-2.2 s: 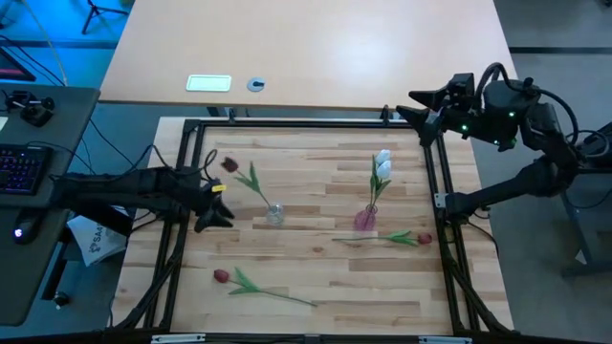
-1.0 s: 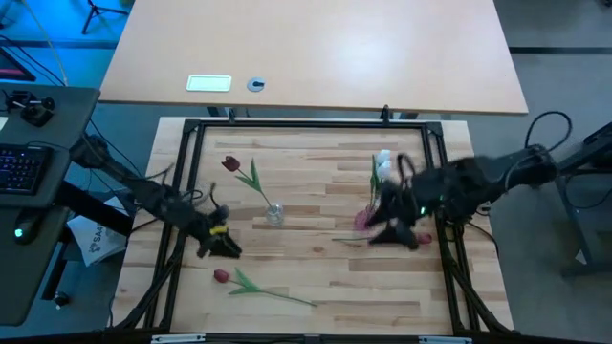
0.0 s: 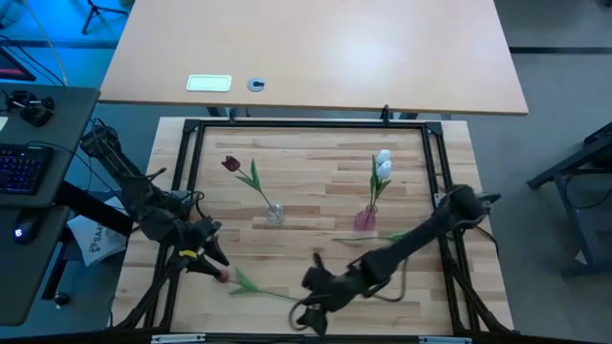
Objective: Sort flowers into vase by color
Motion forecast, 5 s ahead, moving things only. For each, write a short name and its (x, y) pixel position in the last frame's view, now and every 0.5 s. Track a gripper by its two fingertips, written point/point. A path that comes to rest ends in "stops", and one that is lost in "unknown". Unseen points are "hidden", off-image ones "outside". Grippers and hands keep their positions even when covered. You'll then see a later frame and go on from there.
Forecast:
red tulip: (256, 289) (256, 289) (256, 289) (257, 288) (300, 287) (318, 302) (317, 278) (301, 246) (284, 197) (279, 181) (275, 184)
robot's left gripper: (228, 265)/(222, 274) (233, 258)/(227, 268) (237, 250)/(233, 259) (240, 243)/(236, 252) (238, 238)/(232, 248) (231, 229)/(223, 240) (227, 220)/(220, 232) (242, 221)/(239, 233) (268, 201)/(268, 212) (276, 186)/(274, 197) (289, 181)/(286, 194)
robot's right gripper: (296, 323)/(303, 306) (273, 315)/(278, 294) (268, 301)/(273, 281) (277, 293)/(277, 292) (317, 286)/(317, 285) (335, 303)/(335, 303) (338, 287)/(338, 287) (318, 259)/(318, 259) (297, 212)/(297, 212) (290, 200)/(290, 200) (289, 203)/(289, 203)

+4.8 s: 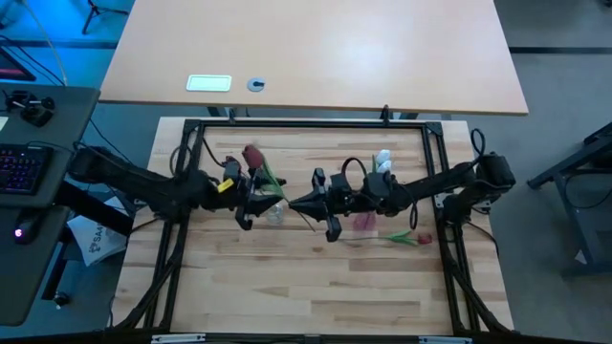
red tulip: (275, 185) (275, 183) (274, 184) (274, 184) (274, 176) (249, 170) (250, 183) (251, 183) (251, 184) (256, 197) (256, 209)
robot's left gripper: (286, 182)/(284, 195) (288, 192)/(283, 207) (287, 185)/(284, 202) (287, 186)/(285, 198) (286, 183)/(286, 183) (261, 184)/(261, 184) (252, 194)/(252, 194) (263, 189)/(263, 189) (253, 187)/(253, 187) (261, 197)/(261, 198) (258, 201)/(260, 212)
robot's right gripper: (289, 204)/(289, 204) (289, 201)/(289, 201) (288, 201)/(288, 201) (288, 202)/(288, 202) (288, 201)/(287, 199) (308, 189)/(302, 172) (311, 182)/(306, 164) (310, 178)/(306, 161) (309, 180)/(305, 162) (309, 180)/(305, 162) (329, 171)/(323, 152)

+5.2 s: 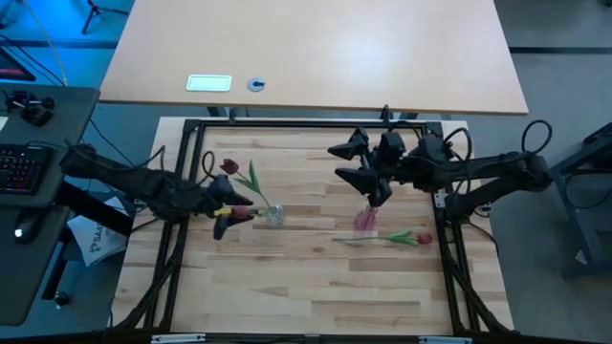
red tulip: (391, 238) (391, 238) (391, 238) (391, 238) (391, 238) (391, 238) (392, 241) (394, 251) (396, 261) stops
robot's left gripper: (253, 204)/(254, 216) (229, 220)/(226, 232) (220, 231)/(218, 242) (230, 252)/(228, 260) (237, 242)/(237, 249) (238, 241)/(237, 248) stops
robot's right gripper: (335, 169)/(328, 150) (341, 172)/(334, 153) (342, 236)/(331, 224) (388, 266)/(395, 255) (395, 244)/(395, 244) (384, 242)/(385, 242) (383, 232)/(384, 231) (377, 239)/(378, 239) (392, 270)/(392, 270) (400, 278)/(400, 278) (398, 284)/(402, 282)

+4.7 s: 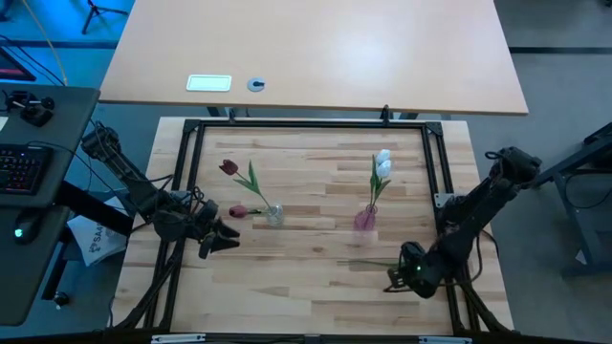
red tulip: (397, 265) (397, 265) (397, 265) (381, 265) (366, 265) (332, 235) (299, 202) (289, 192) (290, 192) (290, 189) (291, 182)
robot's left gripper: (239, 236)/(239, 244) (239, 236)/(239, 245) (235, 251)/(236, 259) (238, 265)/(238, 274) (236, 281)/(229, 285) (240, 238)/(229, 242) (261, 215)/(254, 209) (272, 224)/(265, 218) (273, 196)/(264, 190) (283, 212)/(276, 205) (285, 207)/(283, 205)
robot's right gripper: (403, 284)/(403, 284) (392, 281)/(399, 272) (397, 272)/(398, 254) (393, 272)/(395, 259) (375, 283)/(375, 282) (328, 233)/(328, 233) (298, 188)/(298, 188) (284, 187)/(284, 187) (289, 190)/(289, 190) (290, 181)/(290, 181) (289, 184)/(289, 184)

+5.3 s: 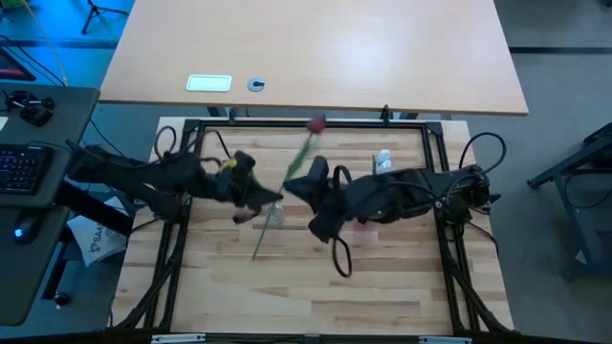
red tulip: (255, 214) (255, 214) (255, 214) (256, 214) (258, 215) (260, 217) (267, 220) stops
red tulip: (291, 175) (247, 139) (213, 132) (197, 132) (217, 151) (238, 169) (227, 168) (238, 183) (248, 188) (256, 183) (265, 179)
robot's left gripper: (284, 196)/(284, 196) (237, 149)/(237, 149) (228, 166)/(228, 166) (222, 154)/(222, 154) (239, 178)/(239, 178) (253, 184)/(253, 184) (238, 186)/(238, 186) (245, 198)/(245, 198) (250, 197)/(250, 197) (266, 198)/(266, 198) (272, 194)/(272, 194)
robot's right gripper: (287, 188)/(286, 186) (306, 175)/(310, 156) (325, 158)/(331, 140) (307, 161)/(314, 144) (305, 167)/(312, 150) (303, 173)/(310, 157) stops

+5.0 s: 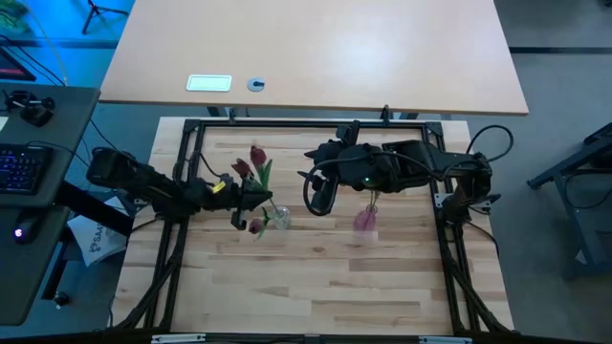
red tulip: (265, 179) (273, 183) (270, 189) (264, 193) stops
robot's left gripper: (272, 194)/(272, 194) (281, 198)/(281, 198) (278, 202)/(278, 204) (268, 214)/(264, 222) (255, 215)/(245, 226) (246, 214)/(246, 214) (246, 201)/(246, 201) (242, 207)/(242, 207) stops
robot's right gripper: (300, 171)/(306, 155) (300, 171)/(306, 155) (300, 172)/(306, 155) (300, 172)/(306, 156) (300, 173)/(306, 156) (303, 174)/(307, 157) (313, 174)/(317, 156) (326, 166)/(331, 148) (344, 168)/(349, 150) (397, 165)/(397, 164) (419, 185)/(419, 185)

